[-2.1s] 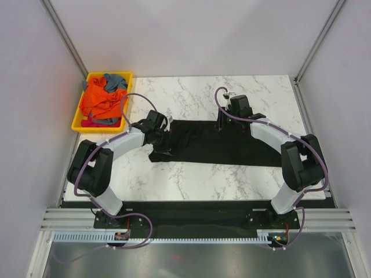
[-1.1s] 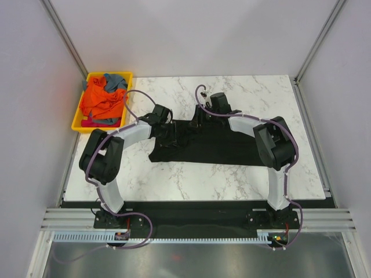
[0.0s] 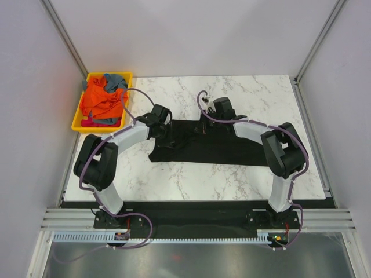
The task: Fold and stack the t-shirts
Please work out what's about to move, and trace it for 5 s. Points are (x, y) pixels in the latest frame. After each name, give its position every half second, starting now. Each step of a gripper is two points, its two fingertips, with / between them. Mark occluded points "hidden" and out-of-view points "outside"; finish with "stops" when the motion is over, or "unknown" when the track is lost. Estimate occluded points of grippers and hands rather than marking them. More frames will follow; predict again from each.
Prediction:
robot's left gripper: (174, 147)/(174, 147) (174, 148)/(174, 148) (174, 148)/(174, 148) (174, 148)/(174, 148) (173, 148)/(173, 148) (172, 149)/(173, 149) (167, 137)/(171, 136) (162, 124)/(164, 123) (157, 118)/(159, 118) (158, 122)/(162, 121) (163, 112)/(163, 112)
robot's right gripper: (195, 131)/(196, 131) (187, 129)/(193, 127) (188, 130)/(192, 128) (187, 130)/(191, 128) (191, 131)/(191, 131) (197, 139)/(197, 139) (200, 142)/(204, 141) (196, 148)/(199, 147) (201, 141)/(205, 140) (210, 133)/(215, 133) (214, 128)/(220, 128)

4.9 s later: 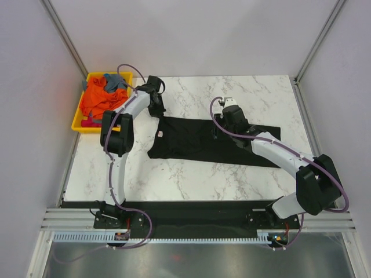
black t-shirt: (215, 142) (213, 136) (211, 131) (210, 129) (211, 125) stops
robot's left gripper: (162, 117)/(162, 117) (169, 92)/(170, 92) (162, 91)/(167, 88) (158, 119)/(161, 118) (159, 111)/(161, 110) (163, 104)/(166, 103) (178, 130)/(183, 127) (224, 162)/(230, 159) (234, 172)/(240, 169) (238, 171)/(238, 171) (220, 180)/(220, 180)
robot's right gripper: (213, 132)/(218, 131) (224, 120)/(230, 120) (229, 121)/(235, 121) (247, 145)/(252, 146) (249, 152)/(253, 153) (248, 143)/(253, 144) (252, 131)/(257, 133) (261, 129)/(266, 132) (269, 131)/(274, 134) (269, 133)/(275, 136) (265, 137)/(271, 140)

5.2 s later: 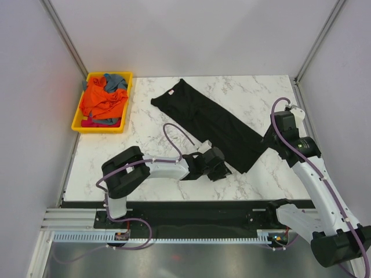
black t-shirt: (212, 123) (212, 123) (211, 124) (206, 131) (201, 139) (198, 144) (198, 144) (197, 140) (194, 135) stops
robot's left gripper: (226, 175)/(231, 172) (234, 174)/(240, 170) (241, 171)/(241, 171) (215, 184)/(215, 184) (184, 200)/(188, 198) (167, 141)/(173, 138) (164, 116)/(168, 114) (171, 103)/(171, 103) (162, 107)/(167, 104) (171, 155)/(176, 154) (174, 182)/(177, 181)
robot's right gripper: (266, 138)/(272, 140) (266, 137)/(272, 140) (266, 137)/(272, 140) (256, 141)/(263, 143) (239, 164)/(245, 166) (231, 172)/(237, 173) (232, 171)/(237, 172) (230, 165)/(235, 166) (222, 165)/(228, 166) (219, 176)/(225, 177) (221, 181)/(221, 181)

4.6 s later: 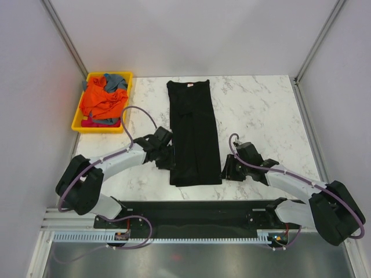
black t-shirt: (194, 135) (194, 135) (194, 136) (194, 137) (194, 137) (194, 134) (192, 124) (192, 117) (192, 114) stops
robot's left gripper: (171, 168)/(176, 167) (173, 182)/(177, 181) (171, 184)/(179, 183) (169, 184)/(177, 182) (171, 187)/(171, 187) (176, 175)/(176, 175) (175, 141)/(175, 141) (173, 115)/(173, 115) (172, 108)/(172, 108) (165, 110)/(171, 107) (169, 135)/(175, 133)
robot's right gripper: (219, 178)/(225, 179) (221, 181)/(221, 181) (220, 183)/(220, 183) (220, 184)/(220, 184) (220, 184)/(220, 184) (217, 169)/(217, 169) (211, 137)/(211, 137) (208, 114)/(208, 114) (213, 107)/(213, 107) (211, 104)/(215, 105) (216, 124)/(220, 125)

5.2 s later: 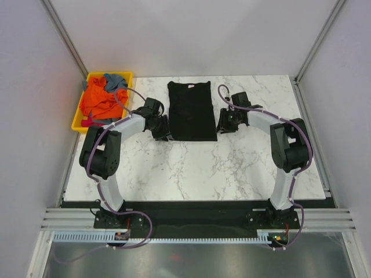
black t-shirt: (192, 113) (191, 114) (192, 114) (193, 122) (192, 128) (192, 128) (192, 128) (194, 130) (195, 131) (197, 137) (197, 139)
robot's left gripper: (169, 140)/(173, 138) (169, 143)/(172, 141) (169, 143)/(169, 143) (173, 161)/(173, 161) (165, 161)/(169, 159) (165, 149)/(167, 147) (176, 112)/(178, 111) (176, 114)/(177, 113) (176, 114)/(178, 113) (174, 115)/(177, 113) (174, 133)/(176, 132)
robot's right gripper: (216, 132)/(220, 132) (215, 137)/(217, 137) (218, 139)/(218, 139) (228, 156)/(228, 156) (225, 151)/(228, 151) (217, 144)/(220, 144) (218, 147)/(221, 147) (220, 149)/(220, 149) (222, 153)/(222, 153) (224, 162)/(225, 162) (219, 145)/(220, 145)

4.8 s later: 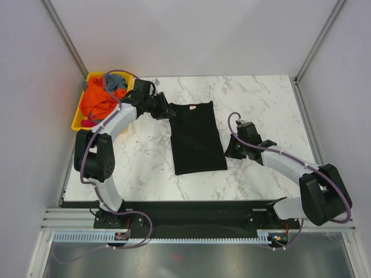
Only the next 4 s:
robot's left gripper: (173, 117)/(176, 115) (172, 144)/(173, 144) (171, 139)/(171, 139) (169, 135)/(170, 135) (170, 149)/(173, 148) (172, 176)/(178, 174) (174, 175)/(179, 172) (177, 173)/(181, 170) (180, 171)/(180, 171)
robot's right gripper: (225, 155)/(225, 155) (214, 141)/(215, 141) (218, 140)/(218, 140) (219, 135)/(220, 135) (222, 134)/(224, 134) (228, 159)/(233, 162) (230, 167)/(235, 171) (229, 167)/(233, 171) (226, 167)/(231, 172)

